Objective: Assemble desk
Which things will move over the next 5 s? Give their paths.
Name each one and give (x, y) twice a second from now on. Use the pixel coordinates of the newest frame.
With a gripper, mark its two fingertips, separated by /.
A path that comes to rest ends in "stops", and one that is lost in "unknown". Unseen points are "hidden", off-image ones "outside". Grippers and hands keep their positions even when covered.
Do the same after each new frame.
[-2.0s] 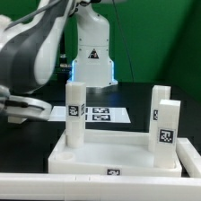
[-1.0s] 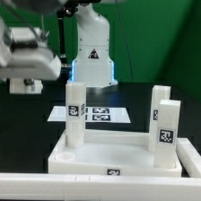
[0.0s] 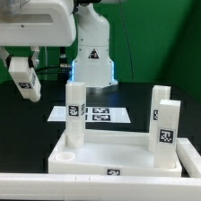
white desk leg: (26, 80) (34, 85) (38, 88) (49, 93) (59, 99) (62, 113) (63, 115) (64, 121) (63, 124) stops
gripper: (13, 67)/(29, 67) (20, 70)/(37, 70) (25, 69)/(43, 69) (42, 67)/(61, 68) (48, 72)/(67, 72) (54, 86)/(73, 87) (54, 89)/(74, 90) (56, 95)/(75, 96) (55, 99)/(73, 100) (55, 99)/(74, 100) (45, 99)/(84, 102)

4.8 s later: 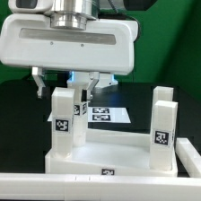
white desk leg: (62, 125) (62, 125) (62, 125) (62, 125) (62, 125) (62, 124) (61, 124) (61, 124) (64, 125) (67, 126) (72, 127)
white desk top with attached legs: (115, 154) (115, 154) (115, 154) (115, 154) (115, 154) (115, 154) (115, 154) (117, 155) (121, 155) (123, 155) (125, 156)
gripper: (49, 99)/(79, 101) (41, 98)/(84, 101) (38, 83)/(82, 85) (38, 96)/(80, 97) (43, 102)/(86, 102) (52, 101)/(72, 101) (51, 101)/(69, 102) (53, 100)/(67, 104) (58, 100)/(66, 105) (62, 100)/(66, 106) (74, 102)/(68, 107)

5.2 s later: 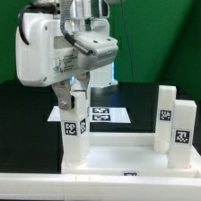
gripper: (79, 103)/(69, 108) (85, 101)/(71, 112) (76, 101)/(82, 112) (68, 102)/(90, 111) (58, 104)/(92, 109) (57, 105)/(88, 108) (64, 105)/(80, 108) (66, 105)/(78, 109) (70, 106)/(74, 110) (79, 106)/(74, 111) (82, 105)/(72, 112)

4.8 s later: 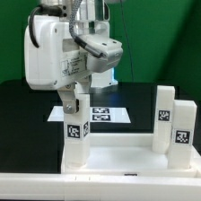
gripper: (81, 106)/(73, 111) (81, 102)/(74, 113) (71, 102)/(87, 112) (63, 104)/(94, 110) (56, 105)/(97, 110) (61, 107)/(88, 108) (66, 107)/(85, 108) (68, 106)/(83, 109) (72, 107)/(81, 112) (77, 107)/(78, 112) (83, 108)/(78, 113)

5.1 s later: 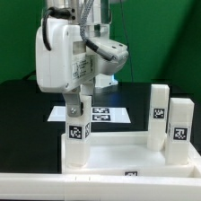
gripper: (84, 108)/(78, 113) (82, 105)/(83, 116) (68, 105)/(88, 114) (62, 106)/(95, 113) (59, 107)/(100, 112) (65, 109)/(94, 111) (70, 109)/(88, 111) (70, 109)/(84, 112) (72, 109)/(77, 114) (76, 109)/(75, 114) (76, 107)/(79, 117)

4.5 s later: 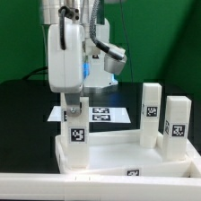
gripper: (76, 109)/(75, 114) (76, 107)/(79, 117) (69, 108)/(94, 116) (63, 110)/(102, 116) (59, 111)/(102, 114) (60, 113)/(97, 114) (69, 113)/(88, 114) (69, 112)/(86, 115) (71, 112)/(82, 116) (75, 112)/(79, 117) (83, 112)/(77, 117)

